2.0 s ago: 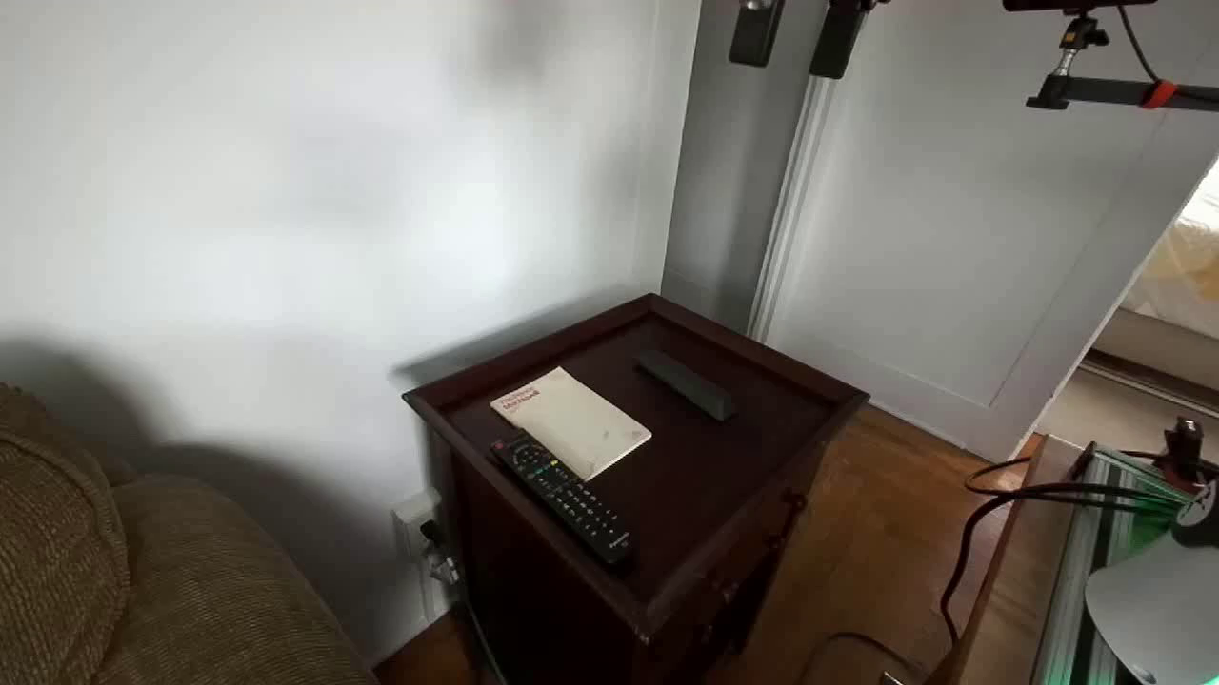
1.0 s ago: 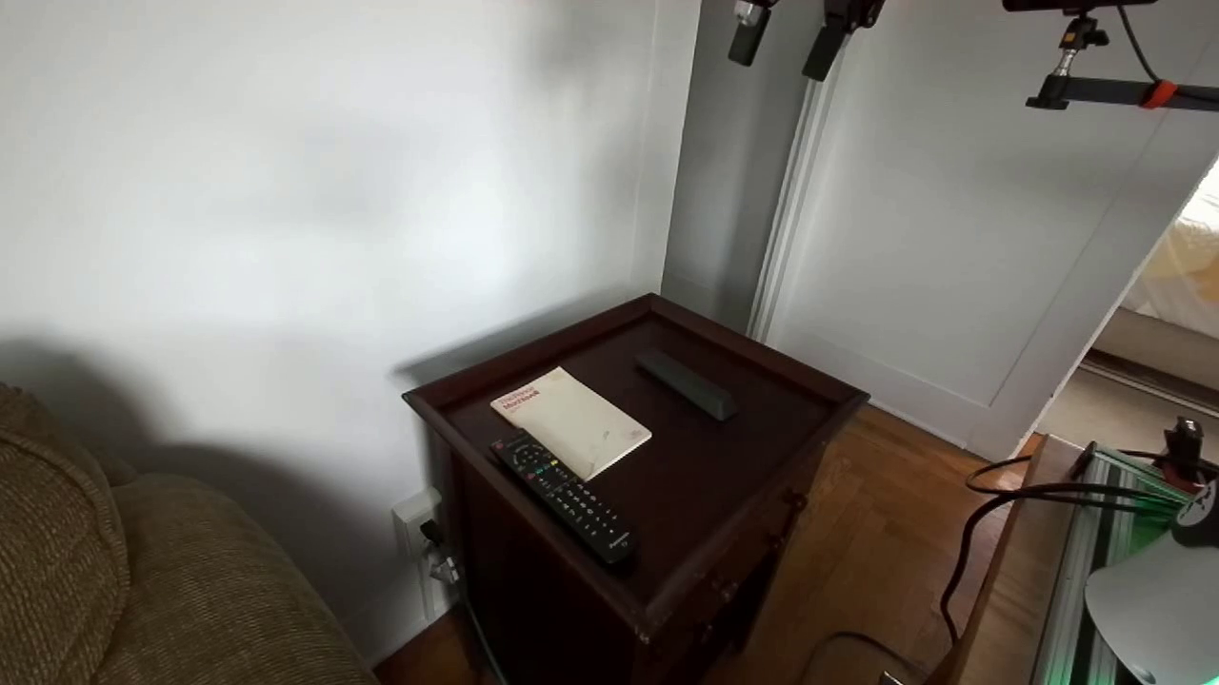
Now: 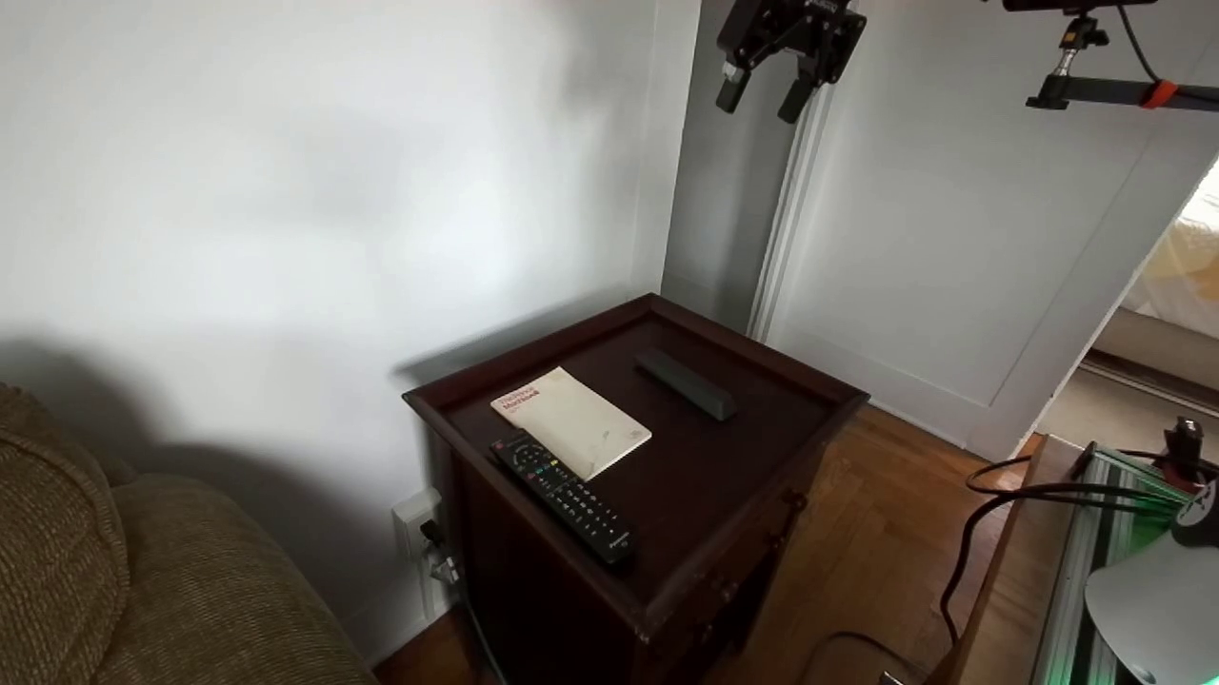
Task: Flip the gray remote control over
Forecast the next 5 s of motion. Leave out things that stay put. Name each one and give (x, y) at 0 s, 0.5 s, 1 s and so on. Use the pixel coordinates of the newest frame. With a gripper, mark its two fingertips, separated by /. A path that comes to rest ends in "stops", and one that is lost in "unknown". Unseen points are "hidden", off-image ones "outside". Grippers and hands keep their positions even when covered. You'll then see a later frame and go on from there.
gripper: (783, 120)/(728, 110) (761, 208)/(718, 210) (722, 260)/(680, 267) (704, 286)/(662, 293) (706, 286)/(664, 293) (711, 308)/(672, 317) (695, 334)/(656, 347) (681, 341)/(644, 354) (674, 350)/(639, 362) (668, 357)/(646, 366) (668, 350)/(631, 363)

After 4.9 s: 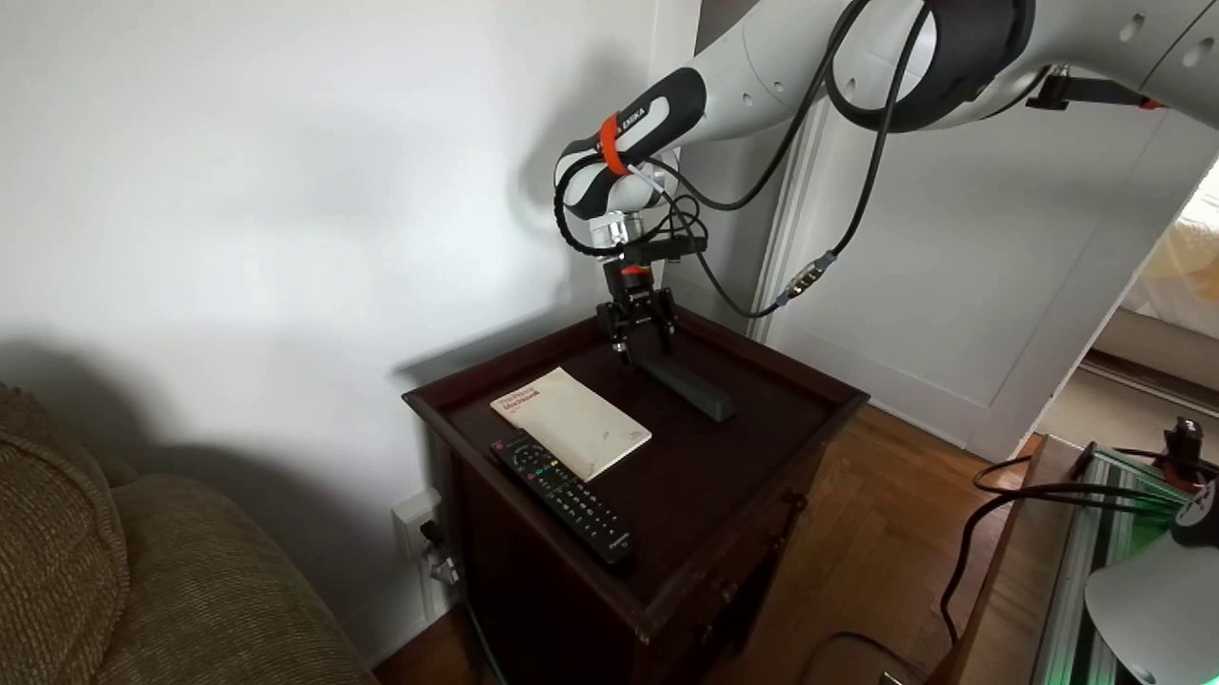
gray remote control: (686, 384) (686, 385) (693, 388) (696, 387) (682, 373) (638, 347) (612, 334) (610, 332) (613, 330) stops
gripper: (669, 350)/(633, 364) (665, 351)/(642, 360) (672, 353)/(645, 365) (676, 356)/(648, 368) (666, 352)/(647, 361) (618, 311)/(600, 323) (582, 298)/(564, 312) (584, 286)/(565, 300) (571, 280)/(552, 296) (601, 260)/(580, 276) (607, 264)/(582, 278)

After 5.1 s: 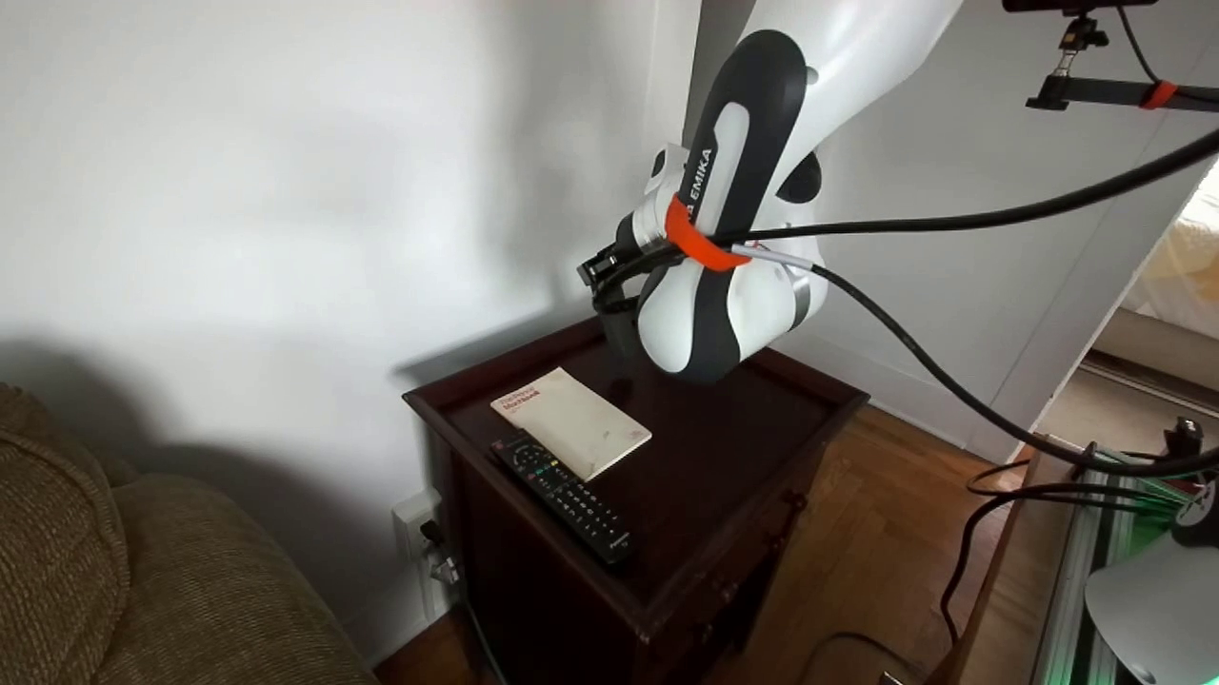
gray remote control: (623, 329) hidden hidden hidden hidden hidden hidden hidden hidden hidden (632, 373)
gripper: (608, 261)/(583, 275) (620, 260)/(593, 272) (626, 258)/(599, 270) (626, 252)/(599, 264) (625, 257)/(597, 270) (624, 259)/(596, 271) (625, 263)/(596, 274) (623, 282)/(587, 297) (618, 289)/(593, 299) (647, 273)/(595, 292) (662, 287)/(609, 302)

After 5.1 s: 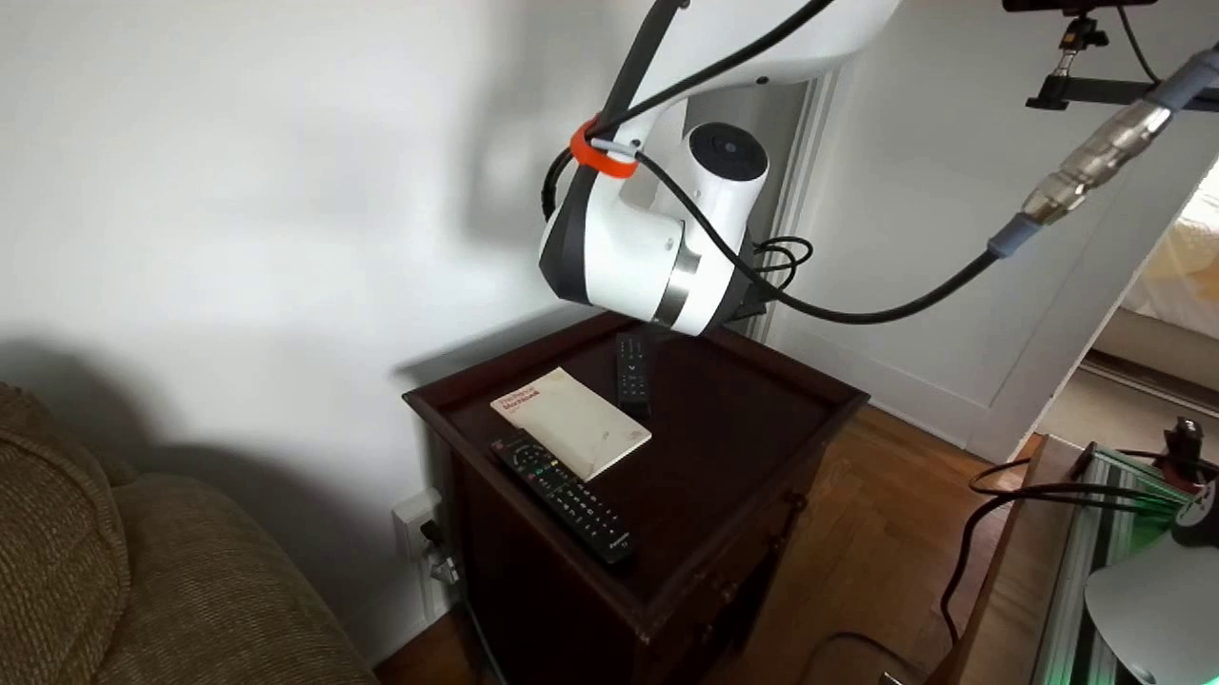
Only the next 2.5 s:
gripper: (668, 294)/(615, 307) (702, 315)/(649, 324) (709, 318)/(656, 327) (709, 307)/(655, 314) (725, 322)/(670, 327) (725, 322)/(670, 325)

